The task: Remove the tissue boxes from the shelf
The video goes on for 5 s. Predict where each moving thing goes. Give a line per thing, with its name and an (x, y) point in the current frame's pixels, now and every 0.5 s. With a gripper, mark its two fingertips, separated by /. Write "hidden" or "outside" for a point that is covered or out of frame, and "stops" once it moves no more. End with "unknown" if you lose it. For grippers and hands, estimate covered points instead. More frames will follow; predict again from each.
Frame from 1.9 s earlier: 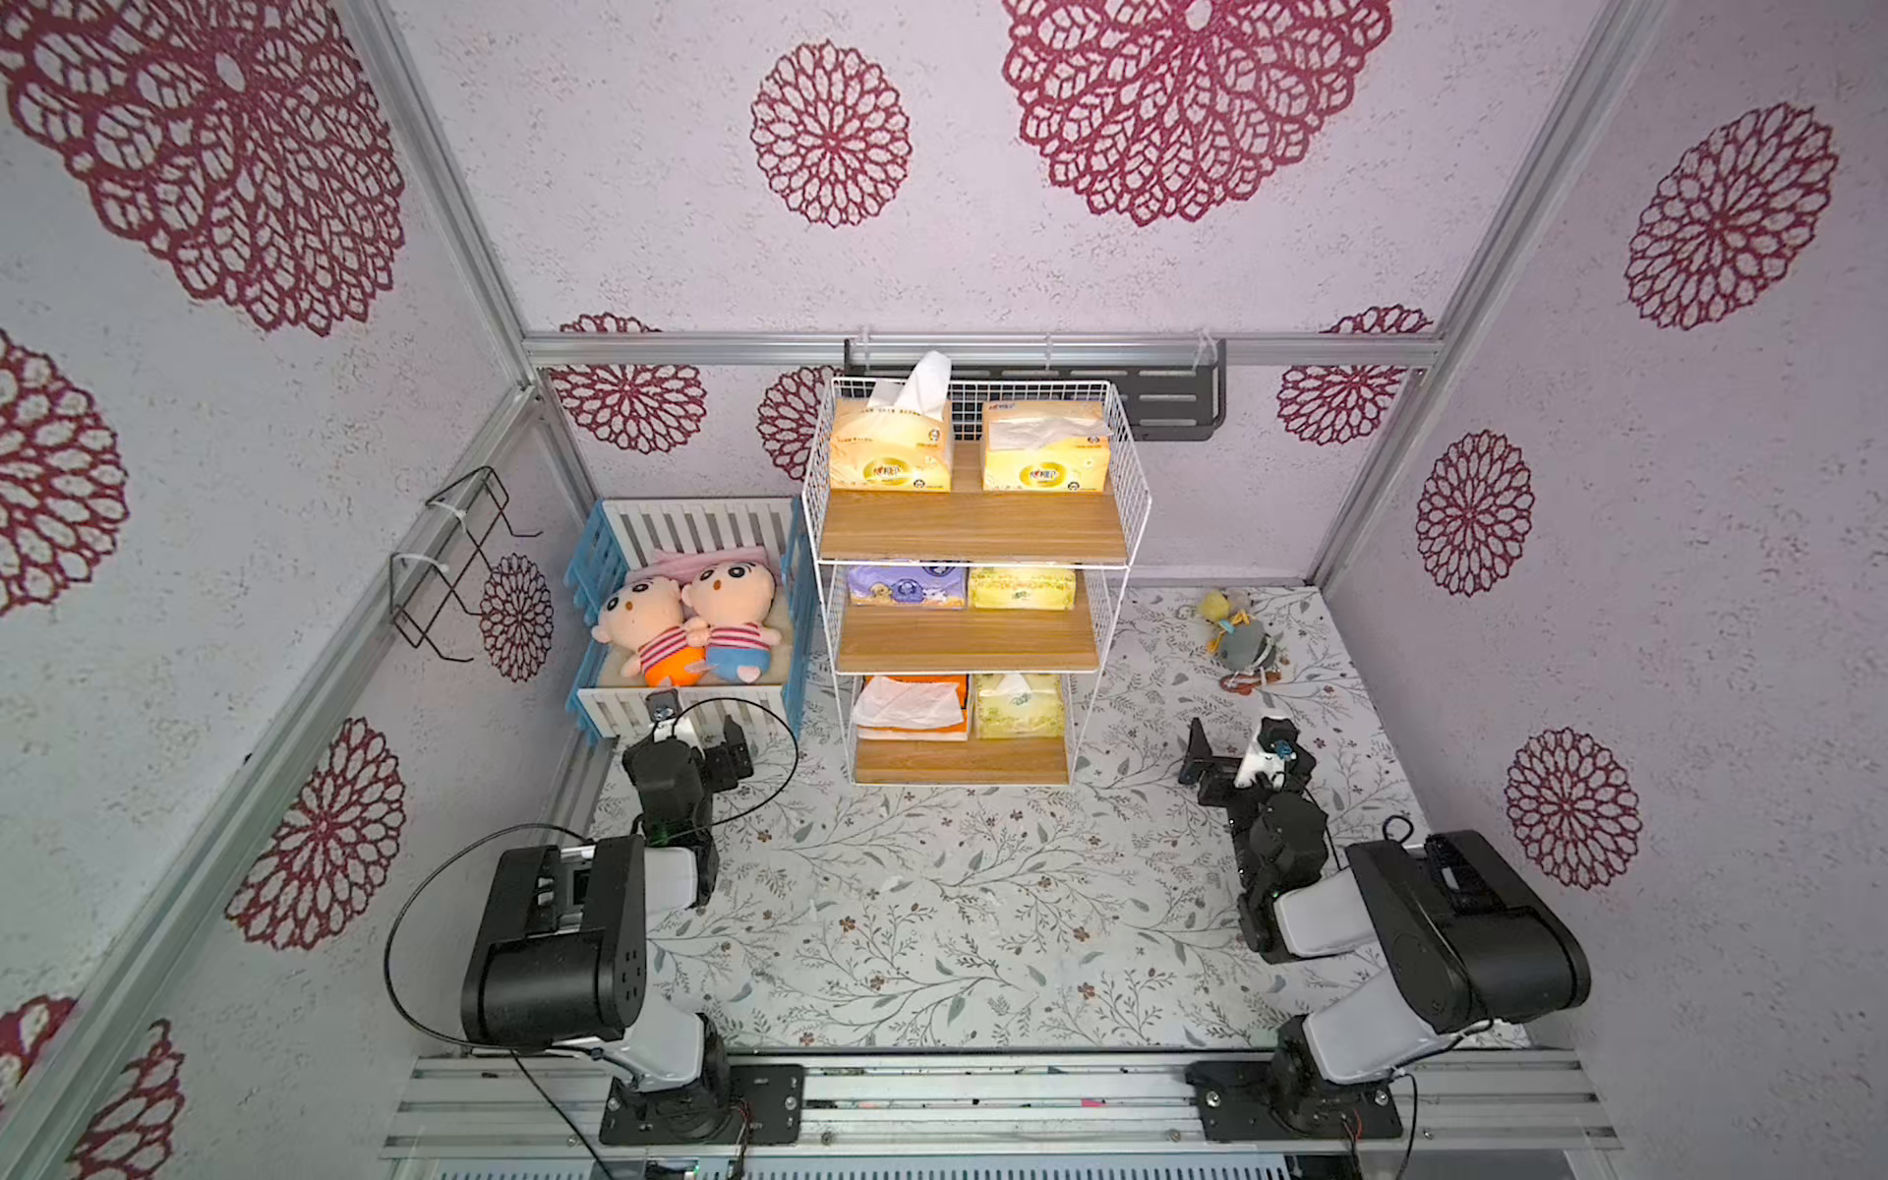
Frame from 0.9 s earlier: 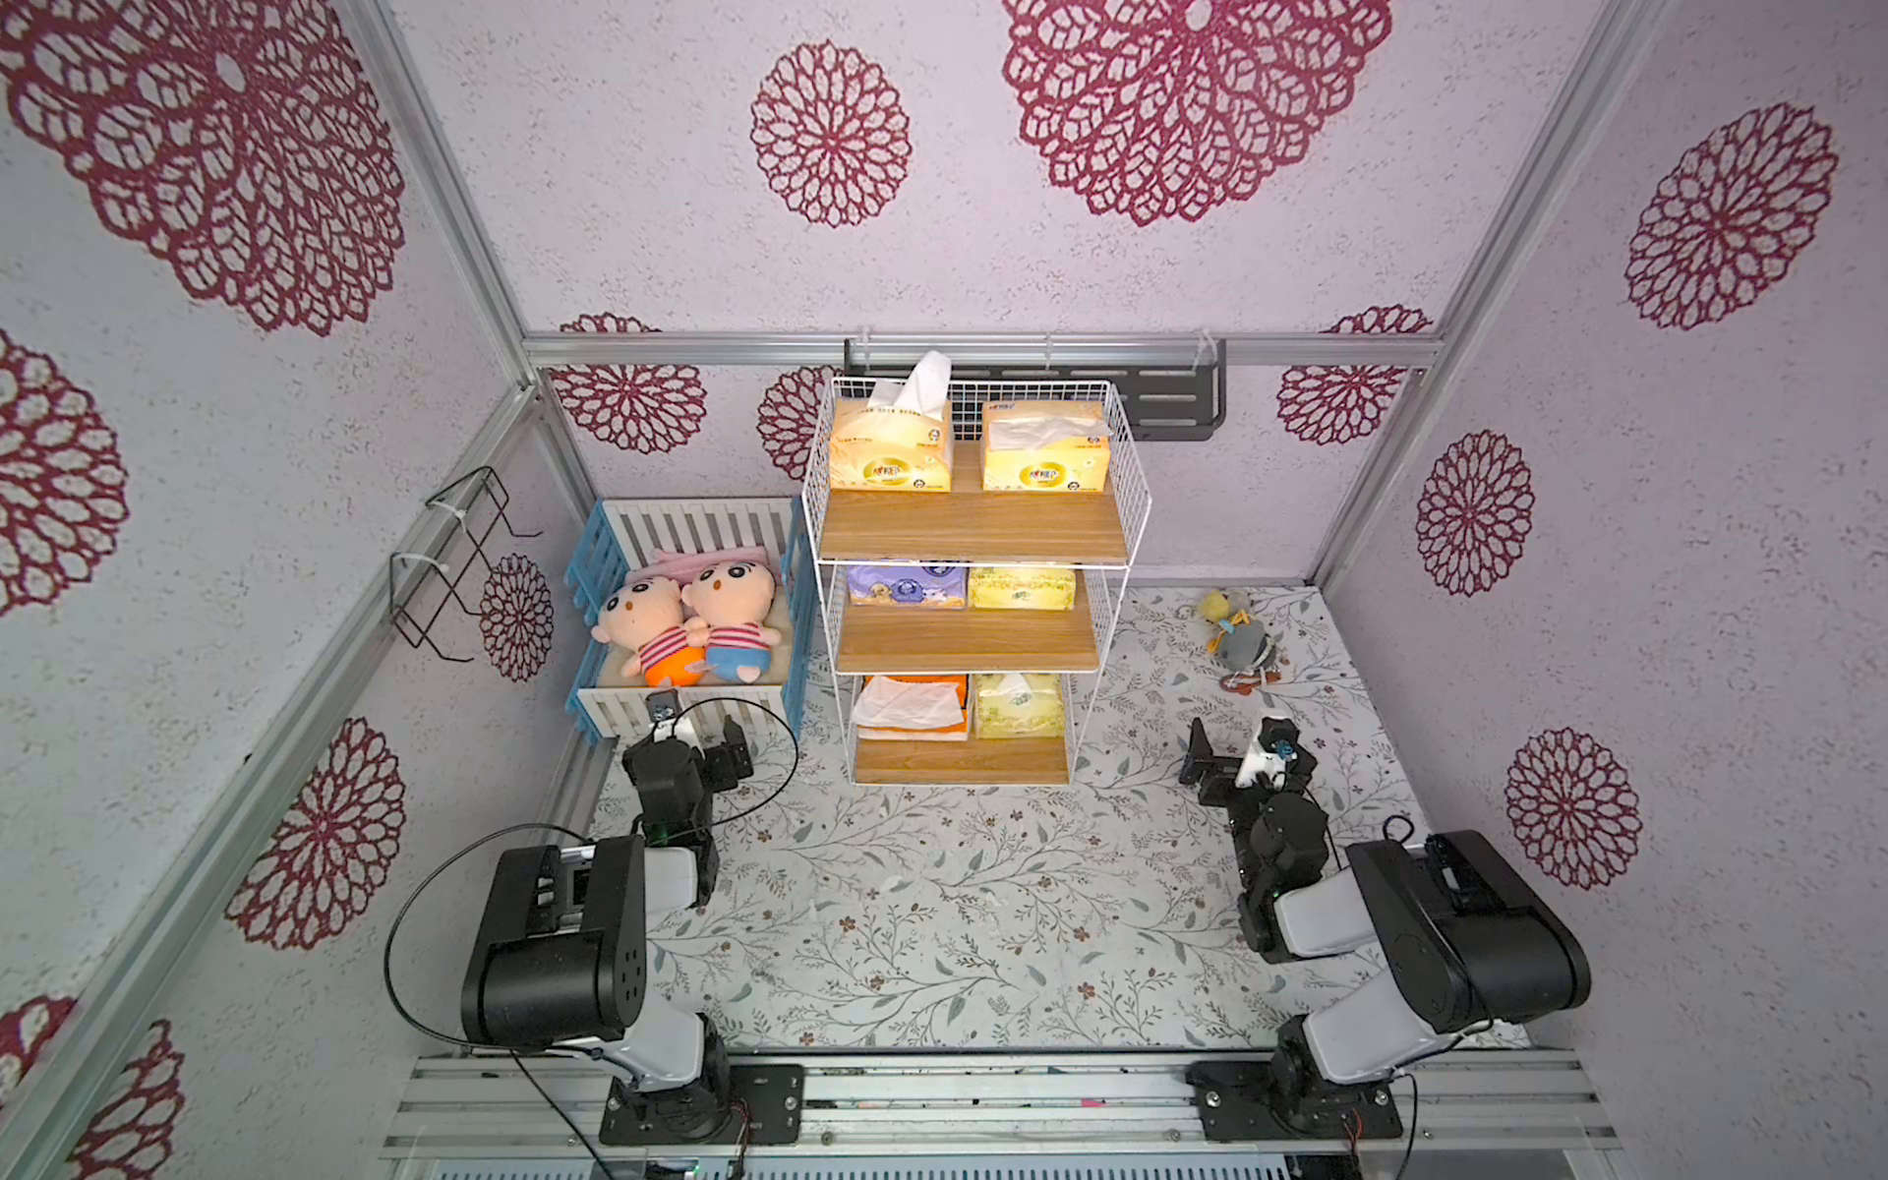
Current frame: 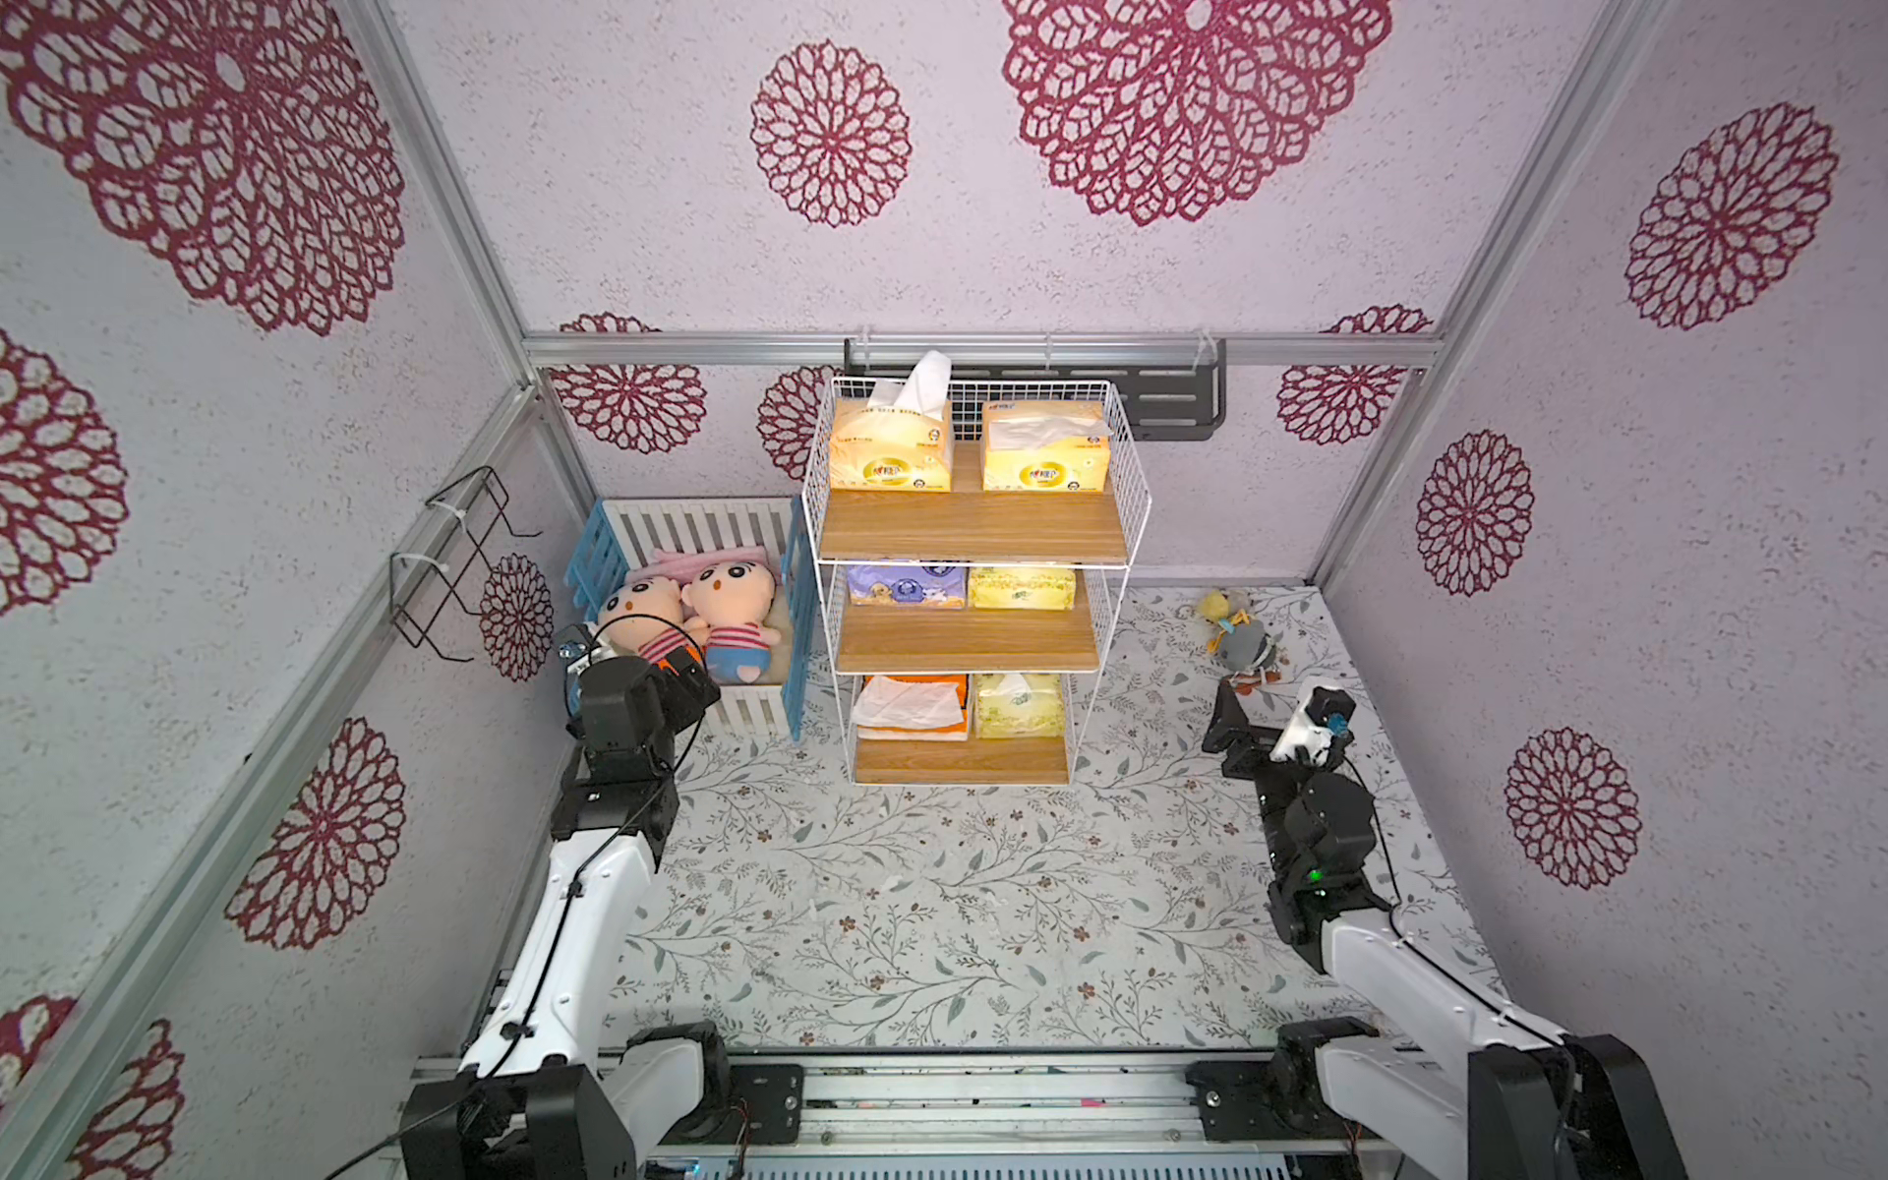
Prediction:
orange tissue pack: (1044, 445) (1044, 445) (1044, 445) (1044, 445) (1044, 445) (1044, 445) (1044, 443) (1041, 442) (1037, 442) (1030, 462) (1024, 484)
robot's left gripper: (613, 700)/(683, 653) (654, 663)/(729, 617) (686, 580)/(768, 552) (721, 597)/(798, 578) (741, 630)/(811, 607) (740, 646)/(812, 628) (746, 672)/(816, 654) (748, 679)/(818, 662) stops
robot's right gripper: (1222, 685)/(1300, 695) (1150, 660)/(1226, 667) (1054, 676)/(1115, 673) (1045, 488)/(1097, 491) (953, 407)/(1037, 426) (1040, 420)/(1125, 444) (1033, 406)/(1111, 434) (1028, 422)/(1092, 449) (1053, 435)/(1061, 437) (1026, 467)/(1029, 467) (1041, 507)/(1100, 518)

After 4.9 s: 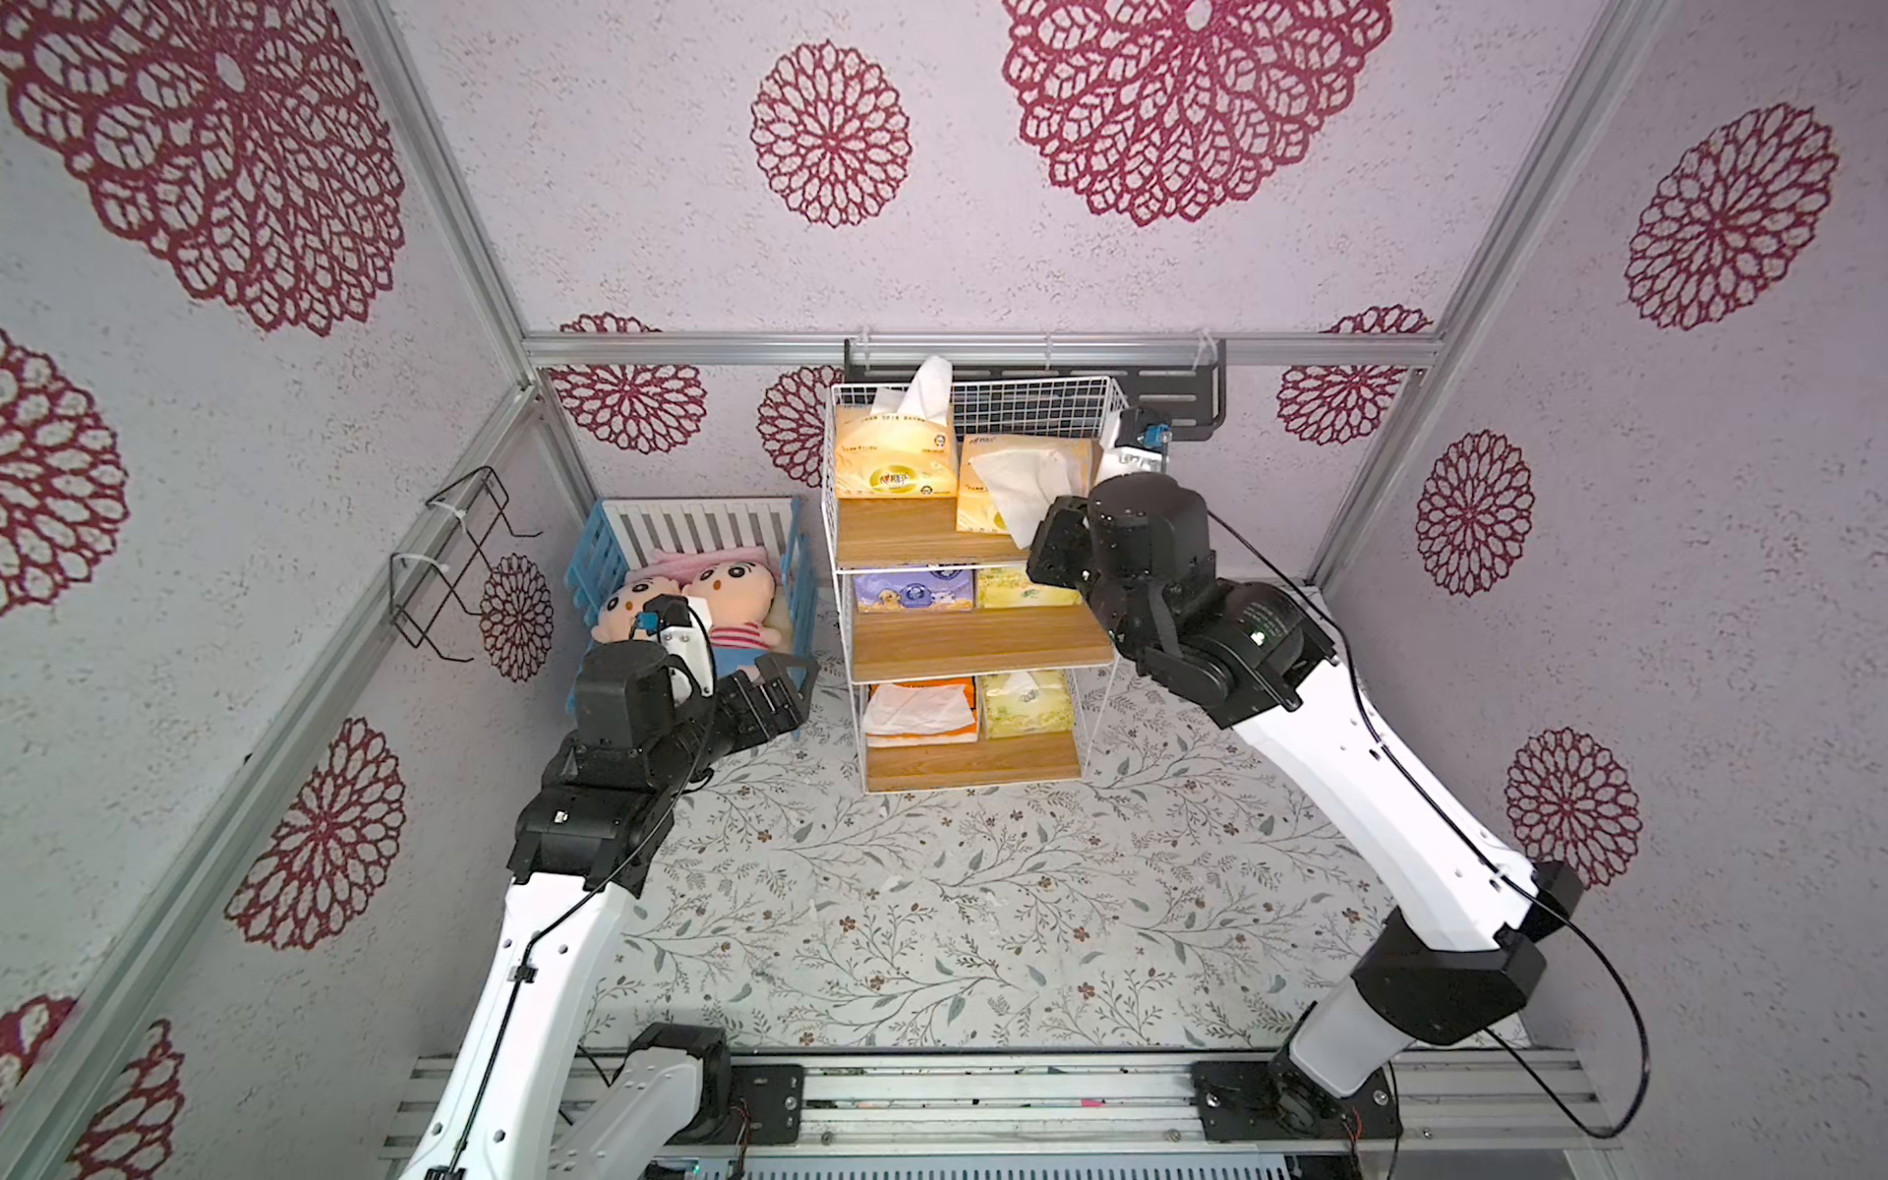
orange tissue pack: (1024, 484) (1024, 484) (1024, 484) (1024, 484) (1021, 484) (1021, 484) (1020, 479) (1019, 473) (1029, 484) (1083, 508) (1163, 566)
robot's left gripper: (752, 688)/(817, 664) (754, 685)/(818, 658) (758, 690)/(819, 660) (771, 688)/(831, 658) (780, 687)/(840, 657) (778, 687)/(840, 657) (778, 687)/(840, 658) (777, 687)/(839, 657) (783, 689)/(844, 658) (800, 680)/(862, 651) (829, 670)/(895, 644)
robot's right gripper: (1057, 504)/(1063, 505) (1077, 472)/(1153, 477) (1033, 562)/(1100, 542) (1053, 560)/(1116, 536) (1025, 531)/(1090, 507) (1028, 535)/(1095, 509) (1015, 520)/(1078, 496) (1040, 506)/(1054, 501) (1048, 519)/(1059, 514) (1129, 535)/(1139, 531) (1219, 596)/(1228, 593)

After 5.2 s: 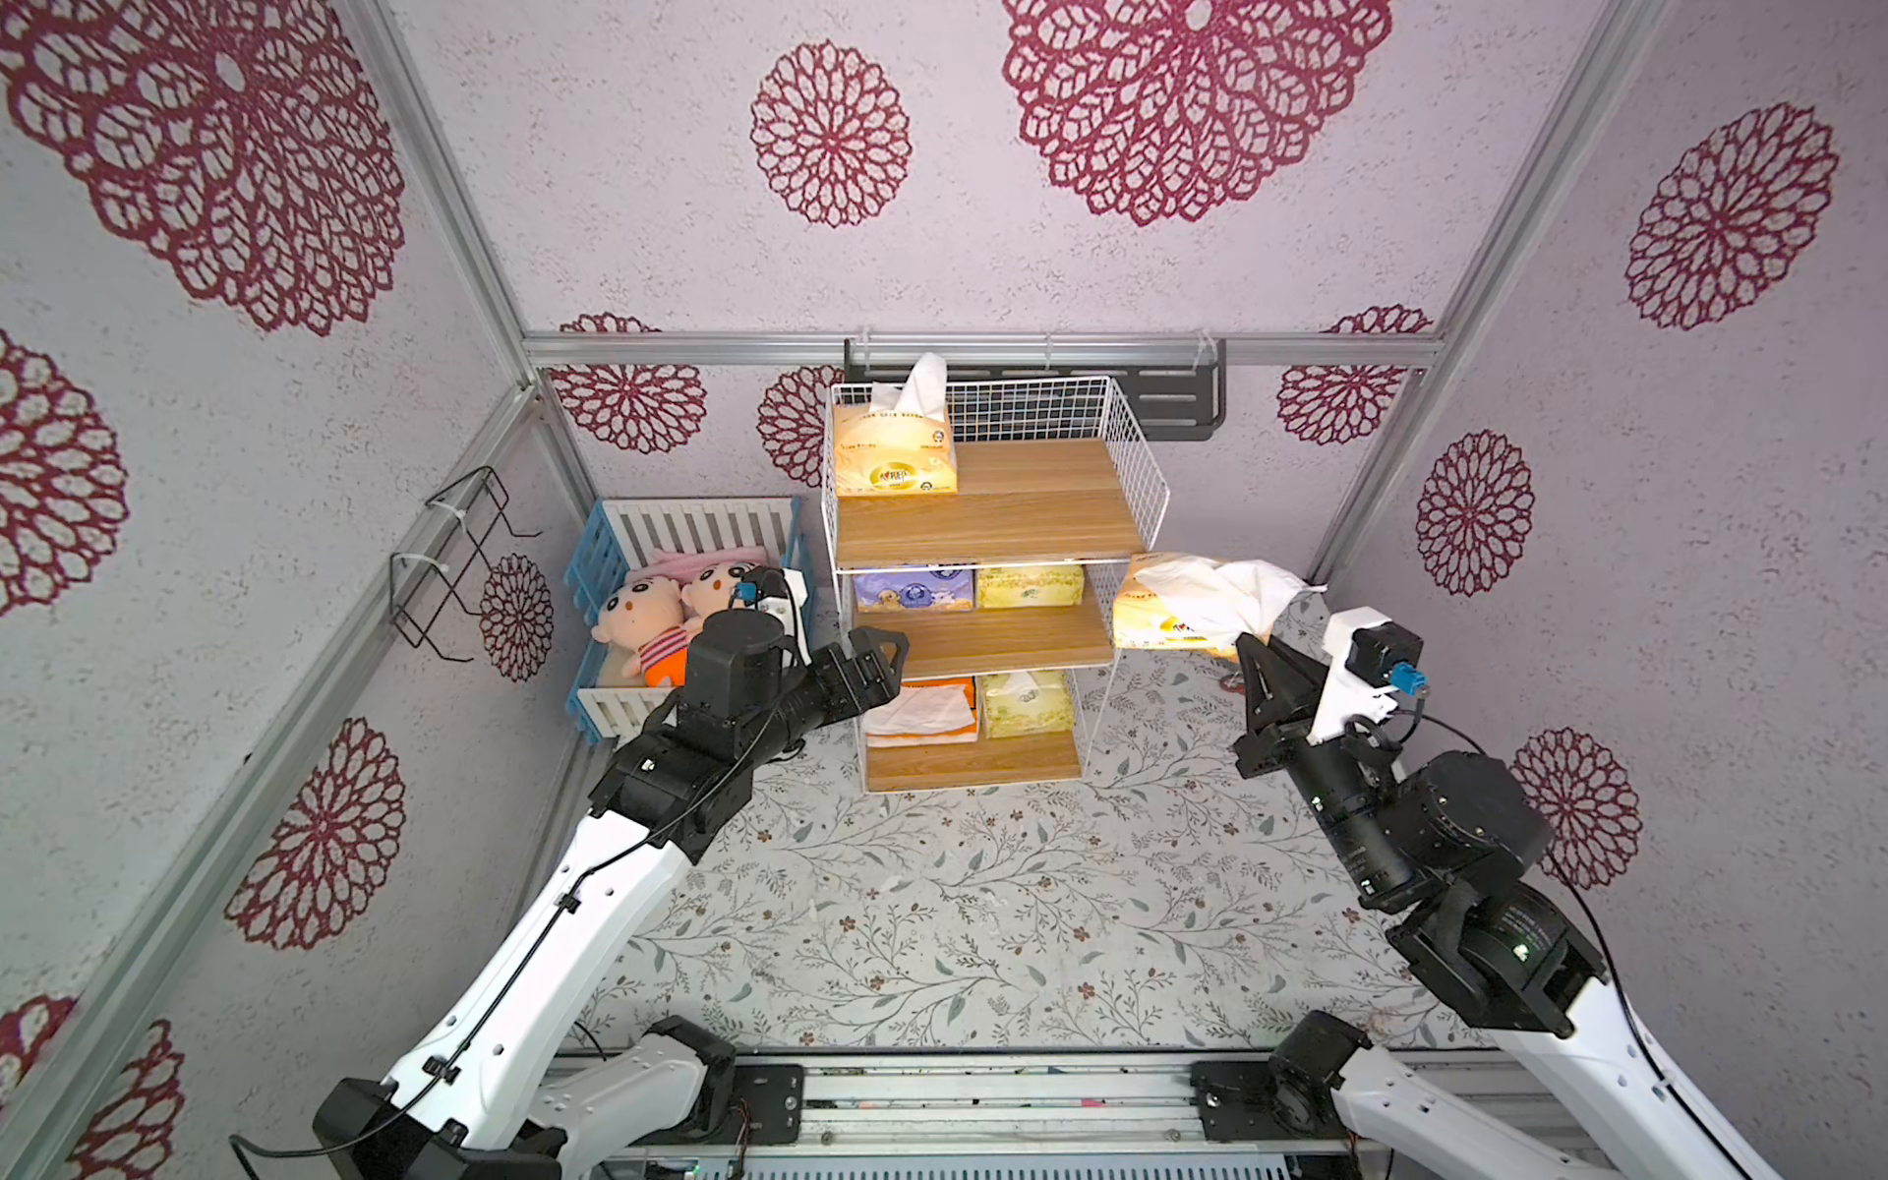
orange tissue pack: (1198, 605) (1193, 695) (1186, 766) (1169, 790) (1150, 821) (1112, 870) (1109, 870) (1112, 867) (1116, 854) (1118, 831) (1118, 823)
robot's left gripper: (839, 666)/(906, 641) (851, 672)/(919, 648) (853, 669)/(922, 647) (853, 685)/(921, 663) (841, 696)/(909, 674) (827, 712)/(895, 688) (810, 730)/(877, 702) (808, 738)/(875, 708) stops
robot's right gripper: (1232, 638)/(1240, 636) (1224, 723)/(1231, 723) (1214, 793)/(1219, 793) (1193, 803)/(1198, 804) (1162, 835)/(1196, 843) (1146, 800)/(1186, 808) (1090, 896)/(1099, 896) (1108, 917)/(1120, 919) (1136, 879)/(1151, 884) (1145, 842)/(1165, 850) (1110, 857)/(1131, 861)

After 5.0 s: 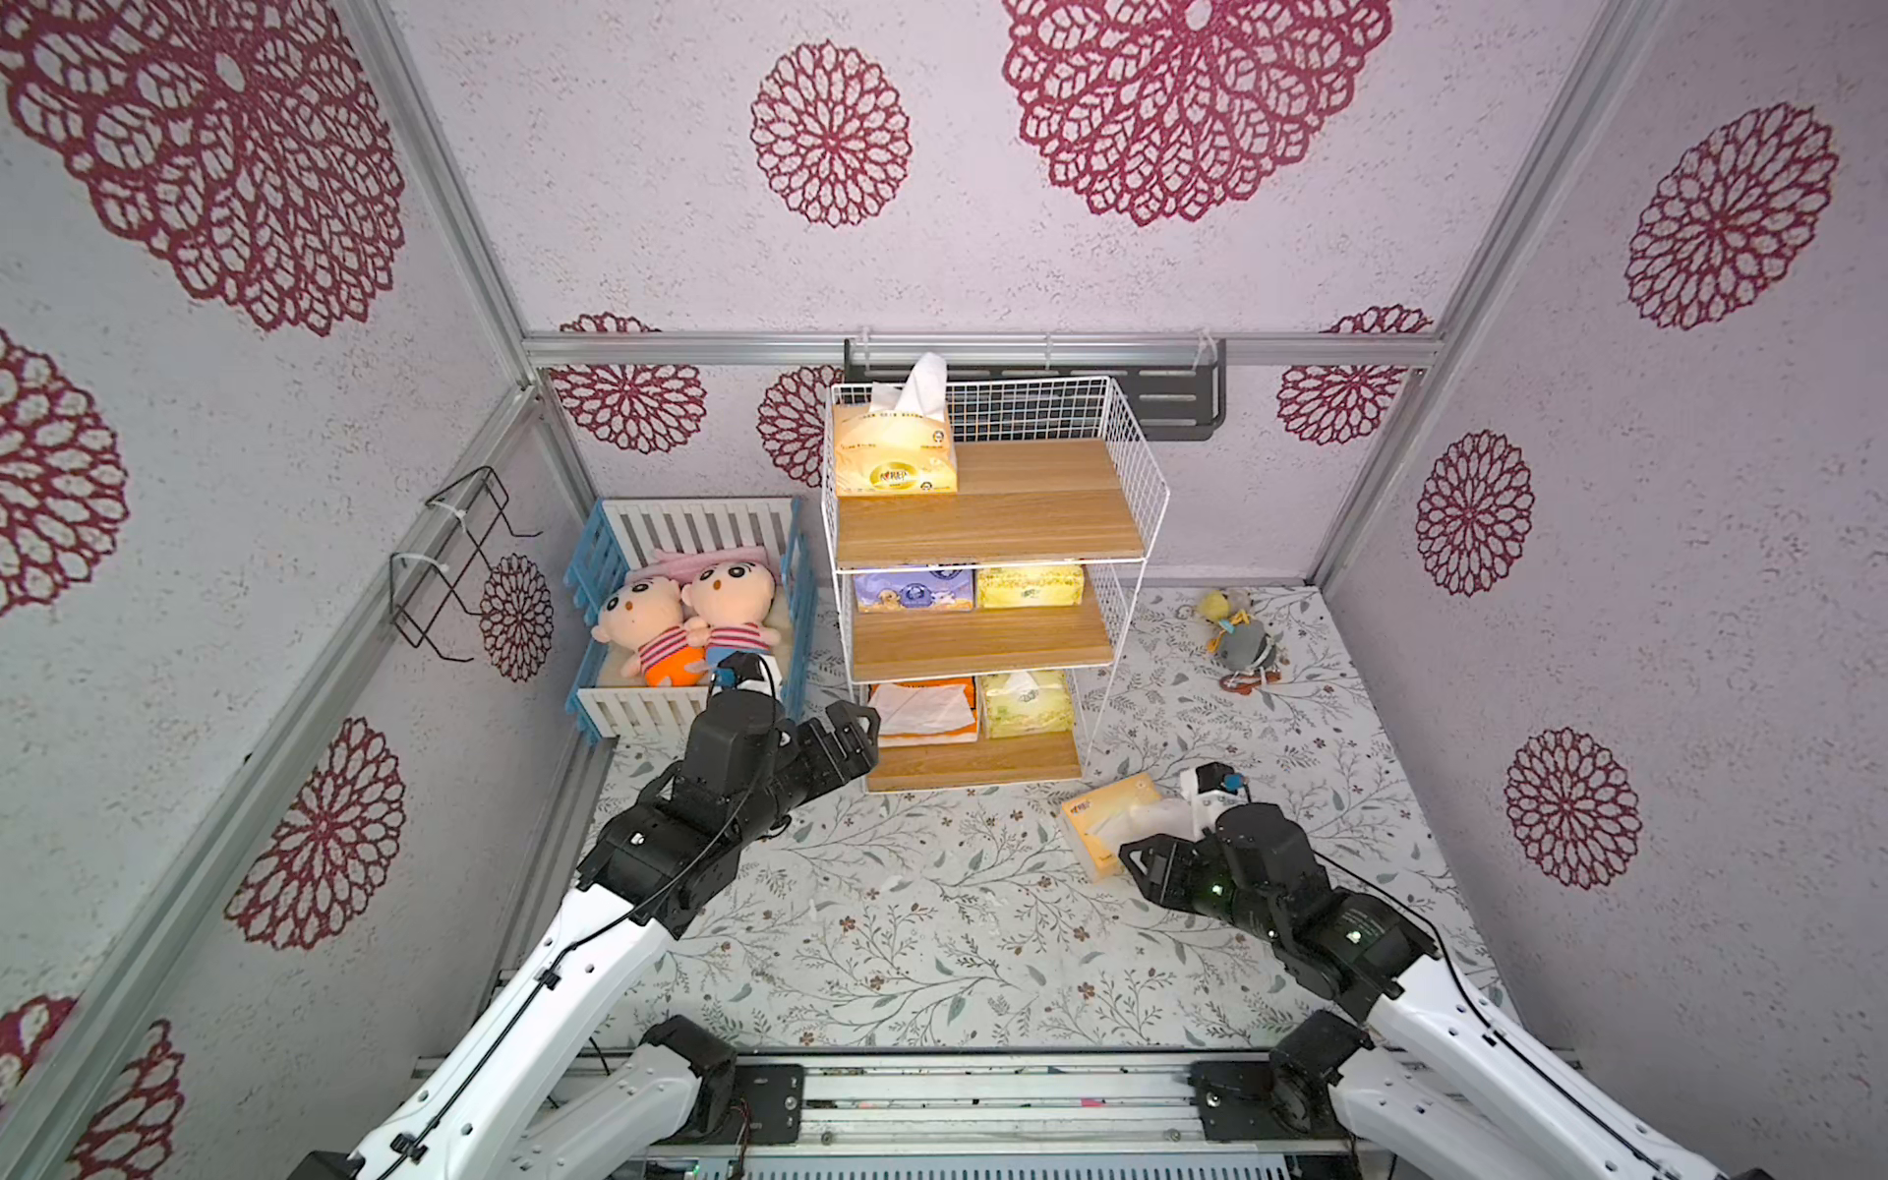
orange tissue pack: (1118, 823) (1115, 820) (1134, 804) (1155, 783) stops
robot's left gripper: (810, 750)/(877, 716) (801, 753)/(868, 718) (799, 756)/(866, 721) (795, 760)/(863, 724) (735, 722)/(811, 688) (759, 659)/(836, 622) (766, 644)/(837, 604) (773, 659)/(840, 621) (778, 676)/(844, 640) stops
robot's right gripper: (1118, 855)/(1139, 860) (1049, 852)/(1069, 858) (1087, 829)/(1106, 838) (1124, 804)/(1144, 815) (1136, 727)/(1171, 726) (1008, 618)/(1052, 592) (937, 473)/(993, 454) (926, 464)/(979, 451) (924, 456)/(955, 450) (937, 451)/(940, 450) (988, 421)/(991, 420)

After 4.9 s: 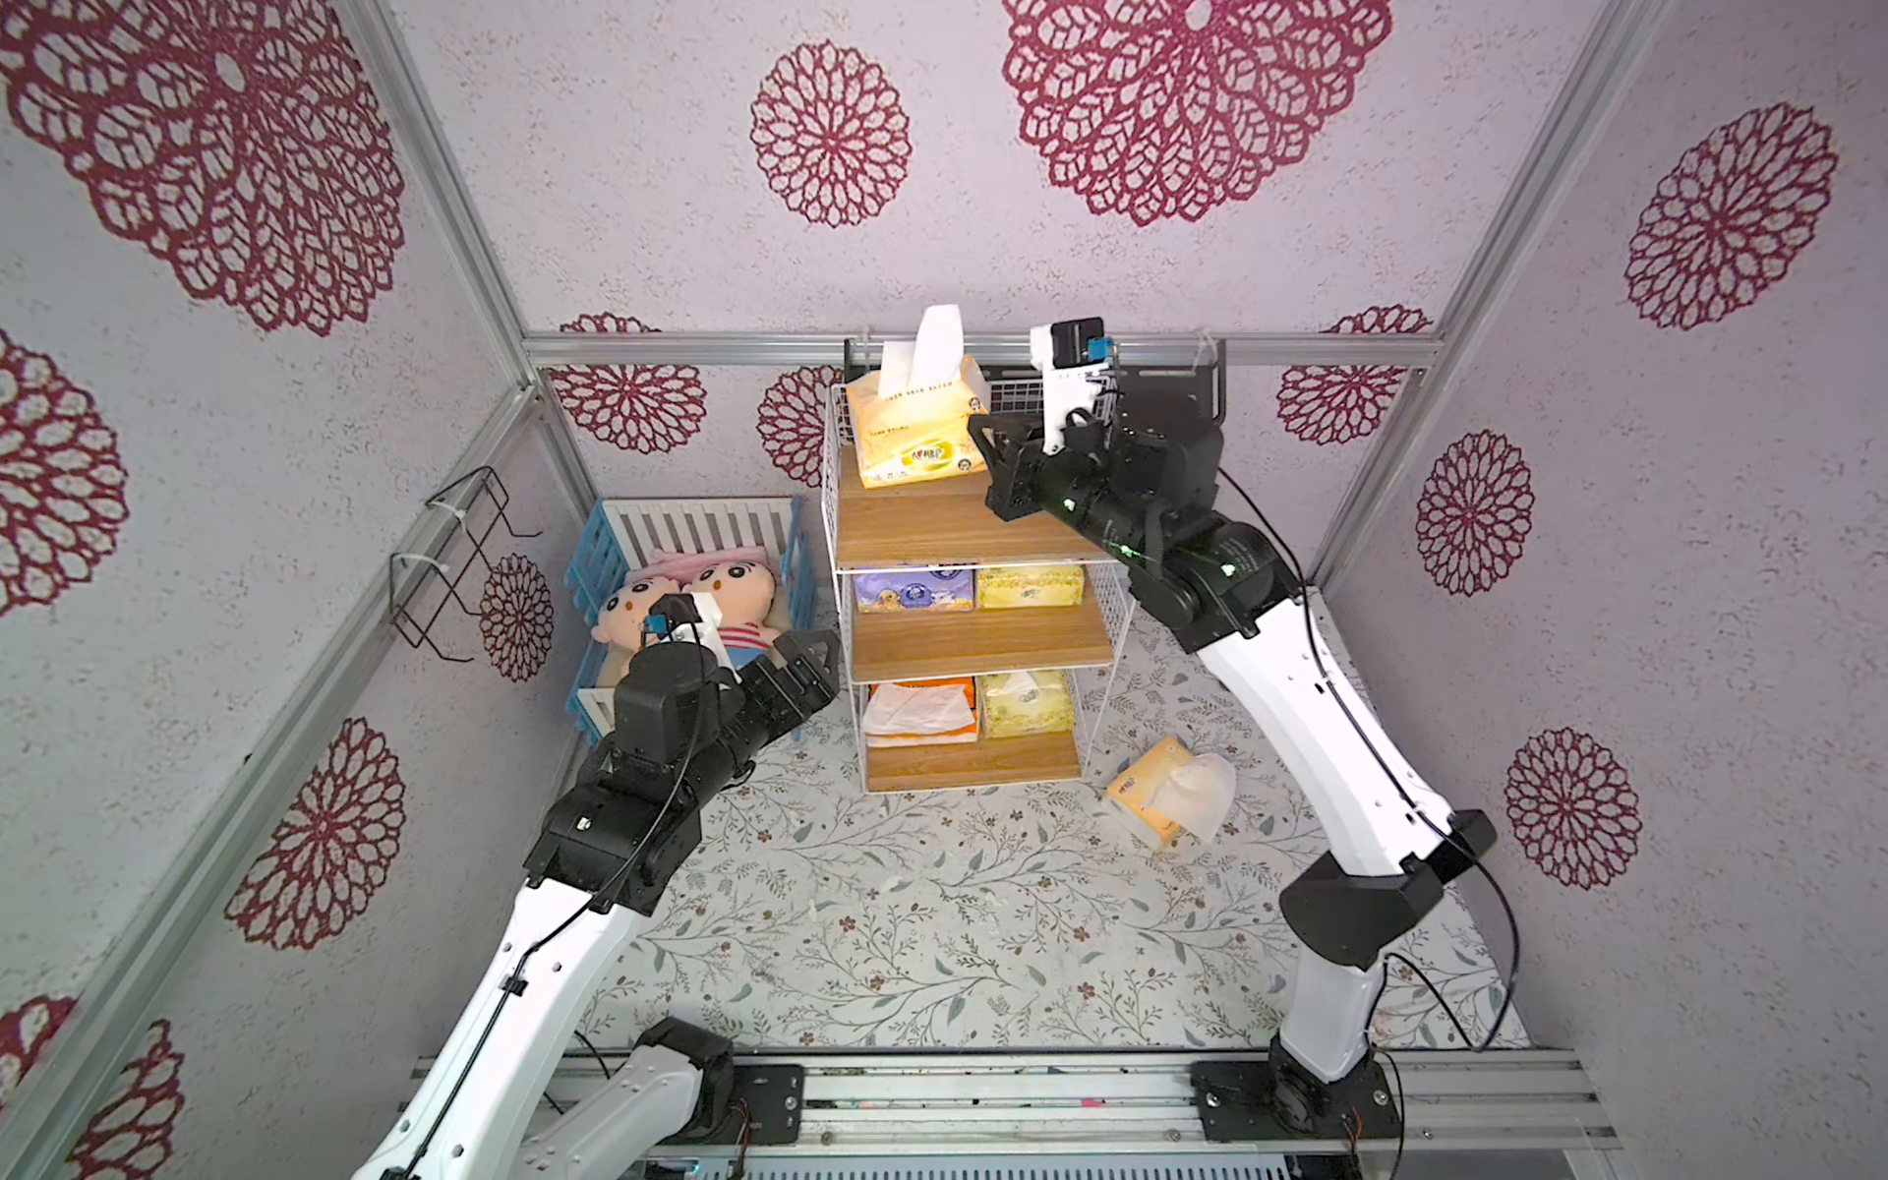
orange tissue pack: (917, 419) (991, 540) (1023, 650) (996, 767) (969, 831) (945, 856) (911, 860) (864, 877) (836, 892) stops
robot's left gripper: (772, 679)/(833, 637) (748, 668)/(807, 622) (709, 681)/(764, 632) (751, 725)/(805, 676) (756, 729)/(811, 680) (758, 744)/(814, 695) (749, 809)/(811, 758) (718, 844)/(780, 786) (717, 858)/(781, 800) (767, 902)/(824, 842) (792, 909)/(840, 847)
robot's right gripper: (975, 421)/(977, 420) (1046, 545)/(1048, 545) (1097, 656)/(1099, 654) (1047, 773)/(1049, 773) (1014, 837)/(1016, 836) (992, 849)/(993, 848) (953, 854)/(954, 854) (884, 882)/(895, 880) (872, 857)/(911, 848) (962, 765)/(1029, 757) (970, 793)/(1036, 776)

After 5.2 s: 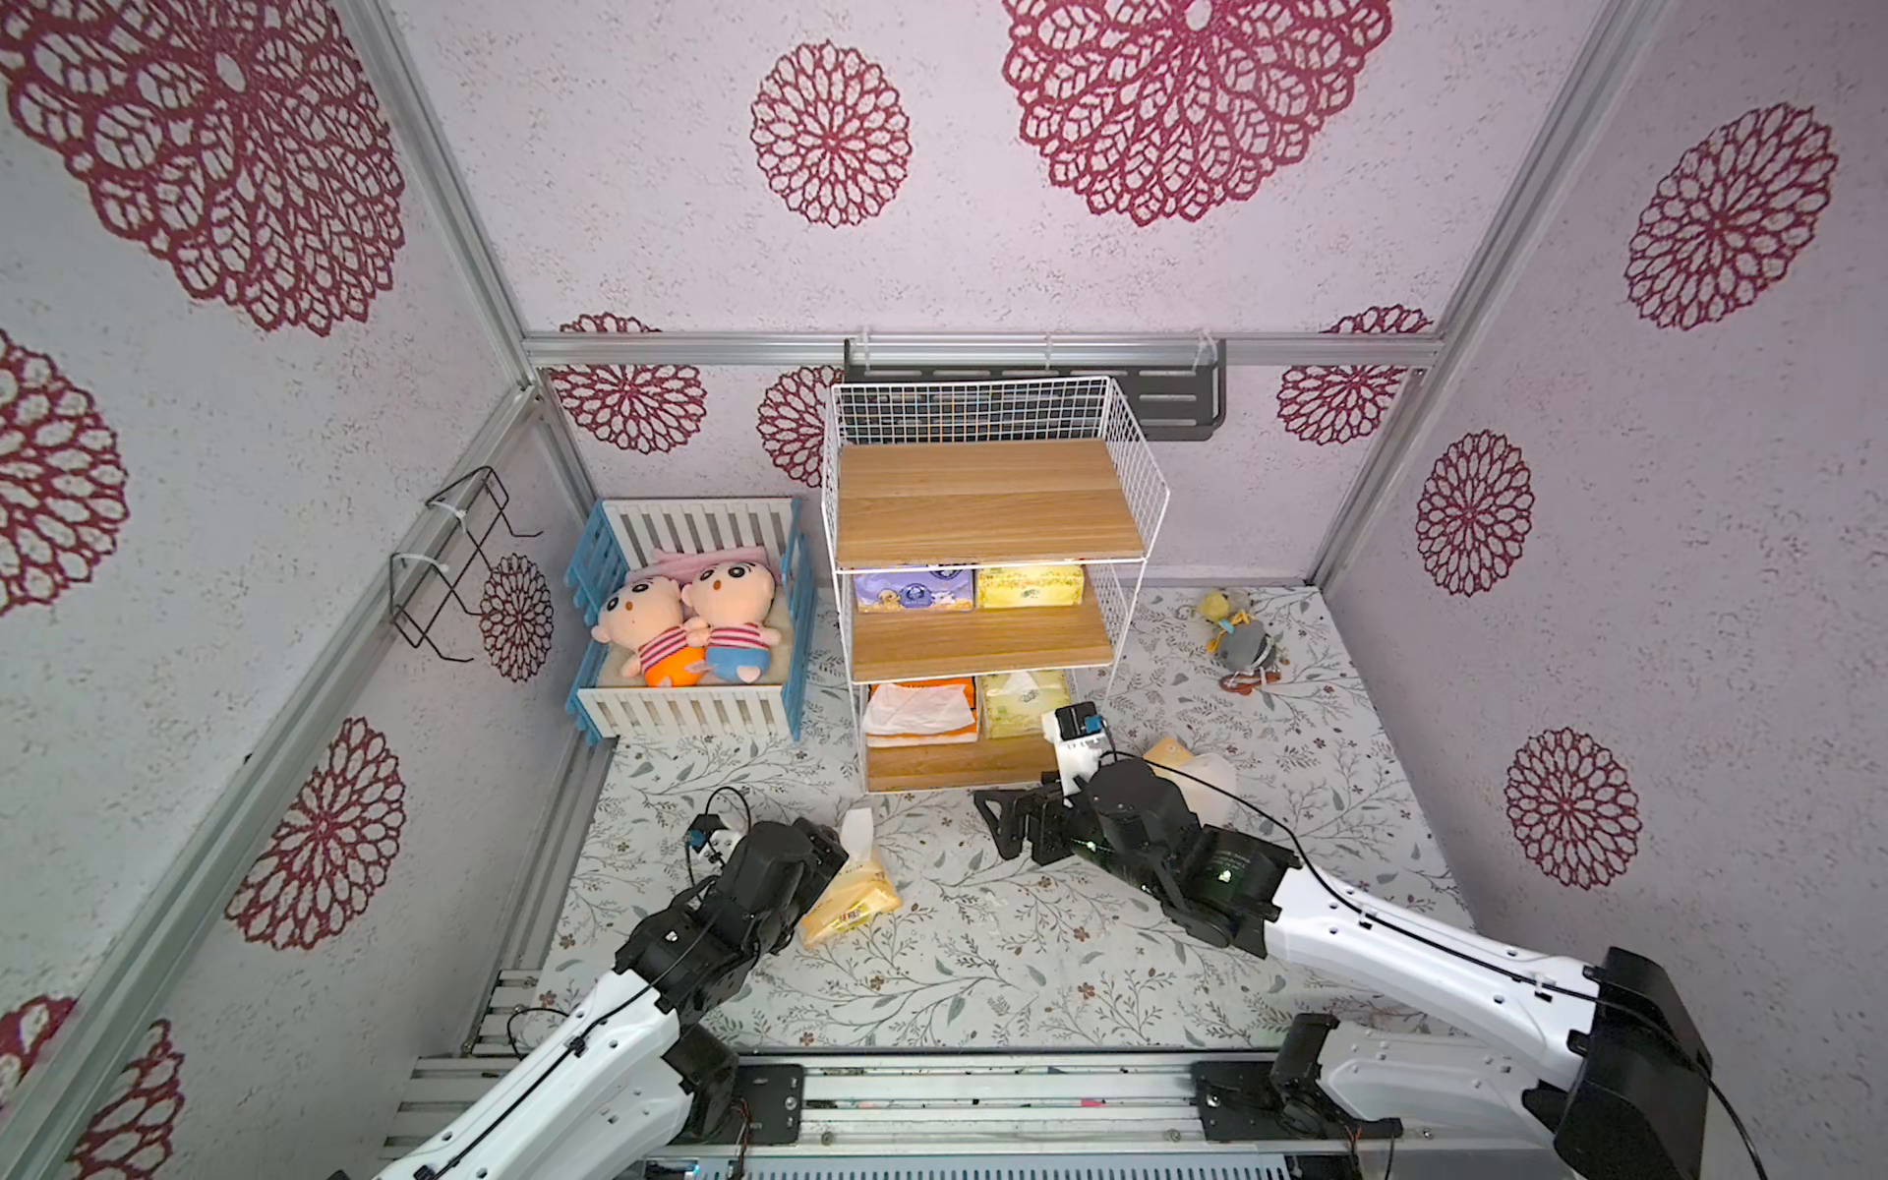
robot's left gripper: (788, 896)/(834, 834) (764, 902)/(806, 836) (774, 904)/(816, 837) (784, 831)/(824, 769) (726, 826)/(776, 761) (708, 827)/(771, 769) (708, 827)/(776, 777) (713, 825)/(781, 778) stops
robot's right gripper: (977, 797)/(1042, 779) (978, 791)/(1041, 769) (968, 794)/(1030, 770) (969, 799)/(1030, 775) (973, 799)/(1034, 772) (964, 781)/(1021, 756) (919, 714)/(976, 694) (919, 660)/(973, 651) (953, 644)/(1004, 641) (980, 634)/(1028, 635) (987, 612)/(1033, 614)

